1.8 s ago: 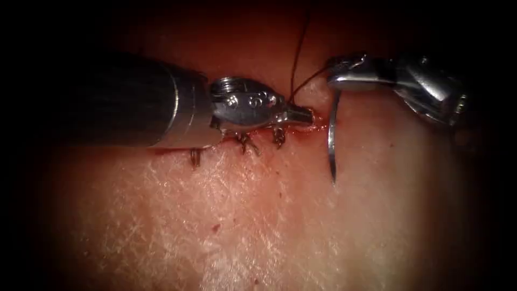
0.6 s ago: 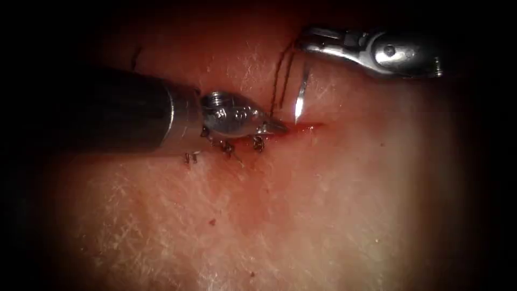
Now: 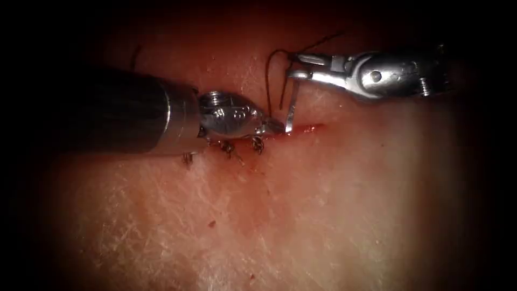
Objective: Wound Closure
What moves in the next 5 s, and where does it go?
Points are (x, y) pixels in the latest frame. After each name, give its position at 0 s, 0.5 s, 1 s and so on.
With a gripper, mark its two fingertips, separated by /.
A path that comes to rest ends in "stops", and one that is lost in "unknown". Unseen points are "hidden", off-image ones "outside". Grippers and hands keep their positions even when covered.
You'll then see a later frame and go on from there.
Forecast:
curved suture needle: (292, 103) (292, 108) (298, 105) (294, 106) (294, 107) (295, 107) (294, 114) (295, 122) (297, 131) (299, 138) (304, 156)
dark suture thread: (279, 69) (279, 73) (277, 80) (268, 82) (269, 78) (269, 75) (268, 80) (267, 83) (266, 86) (262, 89) (275, 95)
left gripper: (286, 126)/(284, 132) (283, 125)/(281, 133) (310, 157)/(308, 168) (315, 170)/(313, 182) (309, 174)/(308, 184) (303, 178)/(302, 187) (298, 180)/(297, 189) (296, 183)/(295, 191) stops
right gripper: (287, 74)/(288, 57) (285, 83)/(286, 67) (290, 80)/(290, 63) (283, 82)/(281, 64) (284, 79)/(281, 62) (284, 76)/(280, 60) (283, 83)/(278, 68) (280, 91)/(275, 75) (279, 101)/(274, 85) (278, 113)/(274, 97) (283, 134)/(277, 115)

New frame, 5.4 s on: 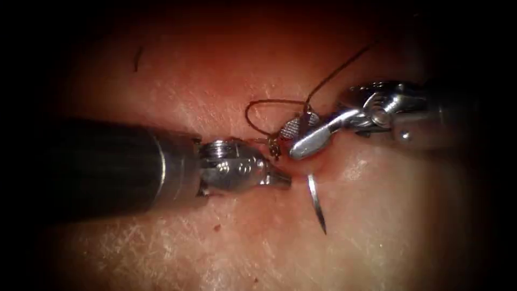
curved suture needle: (310, 176) (312, 145) (313, 144) (294, 154) (328, 205) (349, 208) (338, 150) (289, 112) (250, 105) (229, 103) (233, 111)
dark suture thread: (294, 100) (284, 77) (284, 74) (262, 81) (287, 89) (306, 94) (315, 88) (300, 81) (287, 81) (280, 82) (283, 96)
left gripper: (292, 179)/(291, 187) (295, 179)/(293, 203) (331, 157)/(330, 209) (338, 170)/(337, 185) (368, 214)/(368, 232) (400, 225)/(399, 248) (400, 176)/(399, 205) (347, 140)/(346, 169) (304, 133)/(302, 163) (280, 131)/(278, 161) (281, 141)/(279, 168)
right gripper: (292, 155)/(282, 134) (360, 112)/(343, 86) (381, 120)/(364, 92) (380, 122)/(363, 94) (385, 124)/(368, 94) (388, 139)/(369, 107) (396, 147)/(376, 108) (365, 153)/(352, 110) (324, 168)/(318, 124) (299, 172)/(297, 135) (309, 163)/(309, 155)

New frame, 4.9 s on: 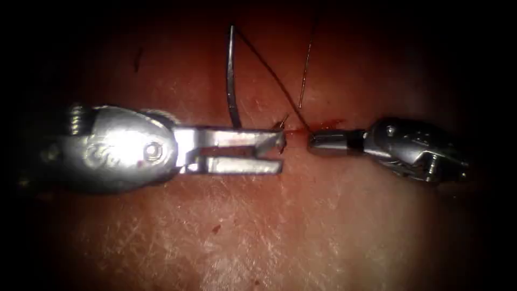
curved suture needle: (235, 109) (225, 120) (205, 117) (185, 115) (173, 113) (163, 112) (138, 110) (120, 107) (118, 107) (121, 110) (124, 112)
dark suture thread: (283, 85) (283, 141) (273, 146) (264, 151) (260, 137) (258, 130) (248, 173) (227, 192) (220, 194) (220, 185) (220, 174)
left gripper: (284, 138)/(283, 167) (267, 150)/(266, 174) (246, 150)/(245, 174) (225, 150)/(224, 174) (212, 150)/(211, 175) (200, 149)/(200, 174) (171, 148)/(171, 172) (152, 144)/(151, 168) (150, 144)/(150, 167) (152, 147)/(152, 169) (155, 150)/(155, 172)
right gripper: (309, 146)/(309, 139) (308, 230)/(309, 220) (312, 197)/(310, 212) (315, 164)/(311, 204) (314, 150)/(310, 187) (306, 189)/(305, 200) (301, 267)/(301, 274) (339, 243)/(335, 289) (356, 171)/(345, 224) (336, 163)/(329, 196) (309, 171)/(307, 180)

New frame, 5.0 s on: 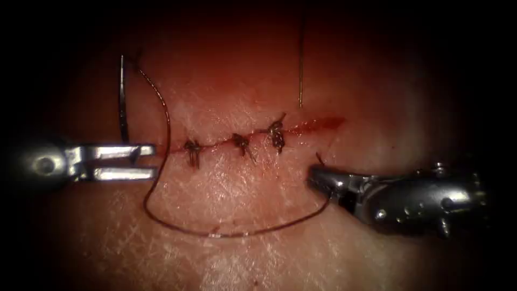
dark suture thread: (220, 174) (238, 186) (194, 178) (198, 186) (198, 182) (198, 177) (197, 171) (192, 159) (192, 155) (193, 157) (190, 154)
right gripper: (309, 171)/(307, 180) (334, 230)/(331, 239) outside (373, 219)/(359, 277) (366, 214)/(356, 255) (359, 210)/(353, 233) (354, 206)/(350, 216) outside outside outside outside

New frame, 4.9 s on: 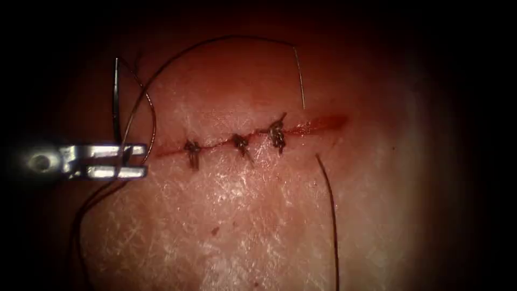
dark suture thread: (190, 154) (190, 154) (190, 154) (194, 162) (191, 167) (181, 159) (180, 164) (191, 157) (194, 154) stops
right gripper: outside (359, 184)/(351, 235) (334, 160)/(328, 205) (307, 186)/(305, 196) (304, 228)/(302, 238) (294, 277)/(292, 287) outside outside outside (393, 188)/(383, 232) (340, 188)/(335, 227)

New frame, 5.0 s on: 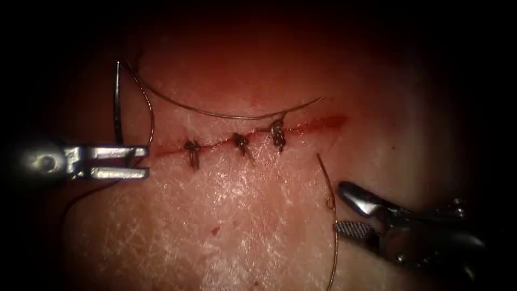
dark suture thread: (194, 154) (194, 154) (197, 164) (208, 153) (210, 150) (213, 150) (216, 150) (218, 150) (218, 152) stops
right gripper: (340, 188)/(335, 227) (314, 182)/(310, 221) (314, 238)/(311, 253) (301, 278)/(299, 284) (295, 283)/(293, 290) (312, 268)/(306, 287) (334, 250)/(323, 285) (361, 243)/(353, 269) (395, 253)/(400, 231) (405, 259)/(423, 201) (380, 218)/(393, 165)

